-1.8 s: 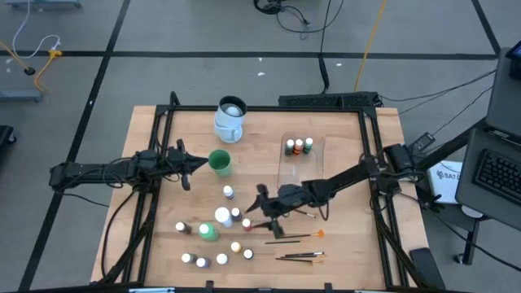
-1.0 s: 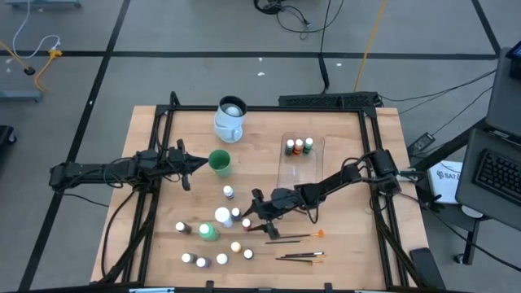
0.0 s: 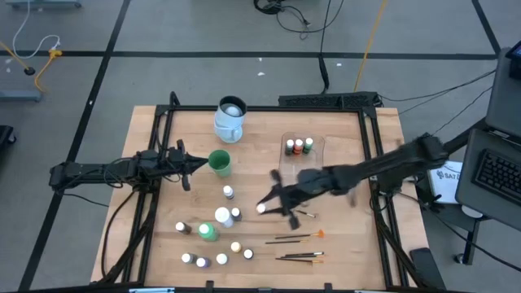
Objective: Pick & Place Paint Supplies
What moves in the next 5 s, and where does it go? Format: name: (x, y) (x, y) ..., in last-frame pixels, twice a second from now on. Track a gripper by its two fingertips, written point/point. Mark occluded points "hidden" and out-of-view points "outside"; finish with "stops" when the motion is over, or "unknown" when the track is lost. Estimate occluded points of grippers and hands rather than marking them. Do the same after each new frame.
red paint bottle with white cap: (262, 210) (308, 159) (314, 150) stops
robot's right gripper: (261, 211)/(259, 204) (306, 157)/(308, 151) (311, 147)/(315, 143) (309, 147)/(313, 142) (308, 147)/(312, 143) (310, 146)/(314, 142) (312, 147)/(317, 143) (312, 147)/(318, 141) (306, 149)/(312, 141) (305, 162)/(306, 159) (324, 163)/(324, 163)

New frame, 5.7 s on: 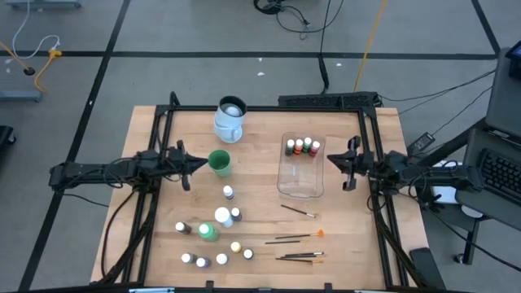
robot's left gripper: (209, 161)/(209, 161) (208, 158)/(208, 158) (207, 154)/(207, 154) (207, 159)/(206, 159) (231, 163)/(231, 163) (231, 174)/(231, 185) (231, 184)/(230, 196) (228, 185)/(227, 197) stops

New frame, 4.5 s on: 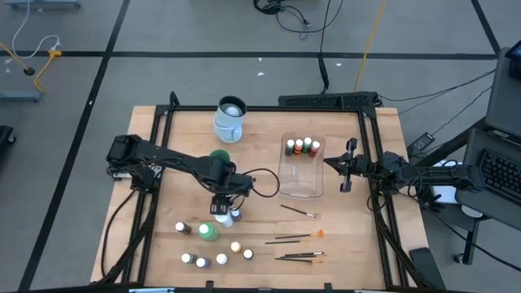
robot's left gripper: (224, 186)/(223, 197) (227, 185)/(225, 196) (241, 180)/(240, 193) (241, 189)/(240, 202) (243, 188)/(243, 201) (241, 195)/(241, 208) (238, 201)/(239, 213) (235, 203)/(237, 215) stops

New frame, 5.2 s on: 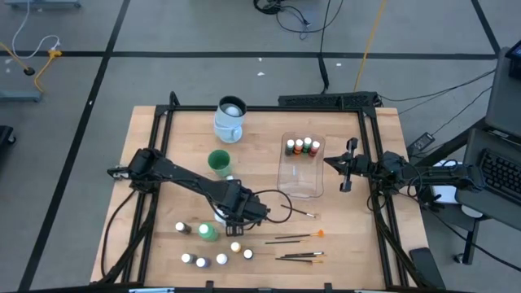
robot's left gripper: (235, 204)/(235, 216) (235, 205)/(235, 215) (235, 208)/(235, 214) (242, 197)/(241, 203) (265, 153)/(266, 159) (281, 137)/(282, 142) (284, 146)/(284, 151) (288, 143)/(288, 148) (285, 147)/(286, 155) (287, 146)/(287, 152) (294, 144)/(294, 152)

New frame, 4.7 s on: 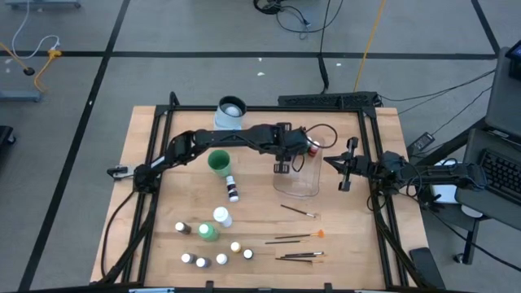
robot's left gripper: (290, 145)/(290, 151) (293, 143)/(293, 149) (289, 146)/(289, 152) (288, 144)/(288, 150) (289, 145)/(289, 151) (288, 146)/(288, 154) (288, 141)/(288, 151) (293, 137)/(293, 148) (252, 129)/(253, 135) (225, 148)/(225, 148) (223, 157)/(223, 158)

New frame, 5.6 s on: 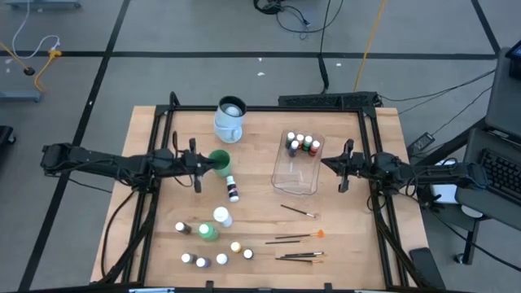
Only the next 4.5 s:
fan paintbrush with orange bristles: (300, 235) (300, 235) (300, 235) (300, 235) (300, 235) (300, 235) (300, 236) (299, 238) hidden (275, 200)
robot's right gripper: (321, 162)/(321, 162) (320, 163)/(320, 163) (317, 159)/(317, 159) (304, 187)/(304, 186) (315, 230)/(316, 223) (319, 238)/(320, 228) (322, 235)/(323, 226) (321, 231)/(321, 230) (317, 223)/(317, 223) (284, 199)/(284, 199)

